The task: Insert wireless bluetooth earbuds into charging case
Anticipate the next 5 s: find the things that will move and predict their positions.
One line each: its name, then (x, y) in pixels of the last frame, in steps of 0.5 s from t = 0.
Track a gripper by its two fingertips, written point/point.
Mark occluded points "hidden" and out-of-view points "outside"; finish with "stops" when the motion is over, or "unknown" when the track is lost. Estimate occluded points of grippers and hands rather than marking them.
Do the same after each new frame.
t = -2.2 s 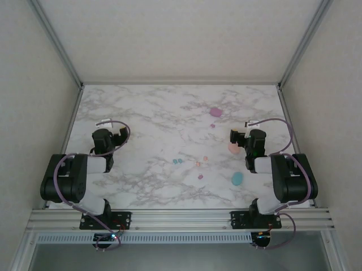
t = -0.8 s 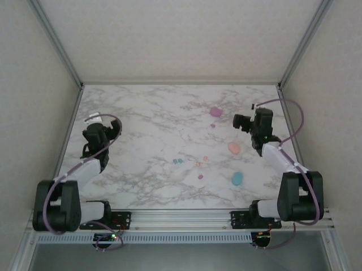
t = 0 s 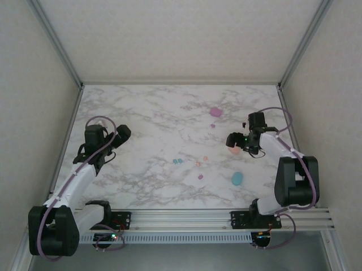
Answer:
peach-pink earbud charging case: (234, 148) (234, 148) (234, 148) (234, 148) hidden hidden (219, 123) (201, 123) stops
robot's left gripper: (113, 140)/(128, 130) (117, 140)/(132, 131) (117, 139)/(132, 131) (118, 138)/(133, 131) (118, 138)/(134, 131) (123, 130)/(138, 124) (142, 115)/(156, 112) (160, 114)/(172, 112) (183, 118)/(192, 119) (193, 121)/(199, 122) (197, 123)/(200, 124)
robot's right gripper: (230, 143)/(246, 147) (227, 141)/(240, 143) (225, 146)/(237, 148) (227, 149)/(237, 149) (228, 151)/(236, 150) (224, 131)/(231, 131) (214, 126)/(221, 123) (197, 127)/(203, 120) (197, 128)/(203, 122) stops

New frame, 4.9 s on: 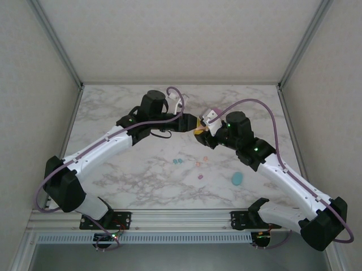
peach-pink earbud charging case: (200, 124) (197, 120) (193, 116) (195, 117) (196, 117) (192, 119) (187, 123) stops
robot's left gripper: (197, 123)/(201, 124) (194, 121)/(197, 121) (190, 115)/(192, 114) (192, 115)/(193, 114) (192, 116)/(194, 114) (185, 116)/(191, 114) (170, 121)/(177, 134) (179, 122)/(182, 136) (184, 125)/(185, 133) stops
robot's right gripper: (195, 129)/(201, 123) (199, 133)/(208, 122) (198, 130)/(209, 116) (194, 124)/(201, 112) (193, 123)/(200, 112) (195, 122)/(199, 114) (188, 127)/(190, 119) (188, 130)/(189, 122) stops

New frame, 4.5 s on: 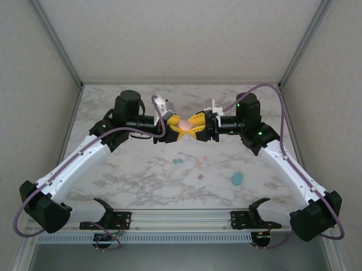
peach-pink earbud charging case: (186, 125) (186, 126) (186, 126) (186, 126) (186, 126) (186, 126) (185, 123) (183, 118) (181, 114) stops
robot's left gripper: (184, 124)/(185, 133) (185, 125)/(186, 134) (185, 125)/(186, 135) (185, 126)/(186, 135) (185, 126)/(186, 135) (185, 126)/(186, 135) (186, 125)/(187, 132) (181, 121)/(183, 129) (179, 114)/(182, 121) stops
robot's right gripper: (188, 130)/(189, 122) (188, 130)/(189, 122) (188, 130)/(188, 122) (188, 130)/(189, 122) (188, 130)/(189, 122) (188, 130)/(189, 122) (188, 130)/(191, 117) (191, 109)/(199, 109) (182, 111)/(185, 118) (192, 113)/(199, 114) (189, 118)/(198, 111)

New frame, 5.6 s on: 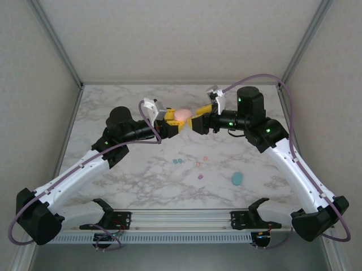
robot's left gripper: (181, 115)/(184, 122) (181, 115)/(184, 122) (183, 118)/(185, 126) (180, 118)/(183, 125) (179, 115)/(182, 123) (179, 112)/(182, 120) (180, 113)/(183, 120) (180, 112)/(184, 120) (181, 106)/(186, 117) stops
robot's right gripper: (188, 119)/(196, 110) (187, 119)/(196, 110) (188, 107)/(199, 100) (194, 101)/(209, 95) (186, 107)/(194, 111) (179, 111)/(182, 116) (181, 111)/(184, 116) (184, 111)/(185, 113) (186, 108)/(186, 110) stops

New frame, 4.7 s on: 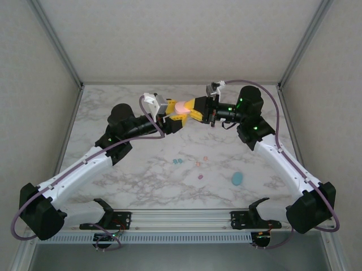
robot's left gripper: (182, 105)/(187, 116) (182, 106)/(187, 116) (183, 106)/(188, 116) (184, 109)/(187, 116) (184, 111)/(188, 118) (184, 113)/(187, 120) (184, 112)/(187, 119) (184, 112)/(187, 119) (185, 115)/(188, 122) (184, 115)/(187, 122) (182, 118)/(185, 125)
robot's right gripper: (186, 106)/(186, 108) (186, 106)/(186, 108) (186, 107)/(186, 109) (186, 108)/(187, 110) (187, 108)/(188, 113) (193, 110)/(198, 113) (193, 117)/(200, 118) (190, 117)/(197, 119) (189, 112)/(196, 114) (187, 106)/(195, 110) (210, 106)/(219, 109)

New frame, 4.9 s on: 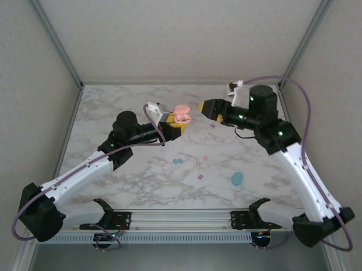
peach-pink earbud charging case: (182, 114) (176, 114) (174, 114) (174, 114) (175, 114) (175, 115) (175, 115) (175, 115) (172, 112) (168, 110) (172, 112)
small peach-pink earbud: (205, 158) (205, 158) (205, 158) (205, 158) (205, 158) (205, 158) (204, 155) (203, 152) (197, 142) (190, 130) (192, 119)
robot's left gripper: (182, 118)/(186, 125) (177, 117)/(181, 124) (175, 118)/(179, 125) (175, 118)/(179, 125) (175, 118)/(179, 125) (175, 118)/(179, 125) (175, 118)/(179, 125) (176, 119)/(179, 125) (170, 114)/(175, 121) (168, 113)/(172, 119) (172, 116)/(176, 123)
robot's right gripper: (200, 105)/(208, 108) (218, 132)/(225, 134) (205, 152)/(211, 153) (201, 153)/(207, 153) (203, 155)/(208, 155) (203, 156)/(208, 156) (203, 157)/(207, 156) (203, 155)/(206, 155) (190, 133)/(191, 134) (189, 127)/(189, 129) (191, 114)/(192, 116)

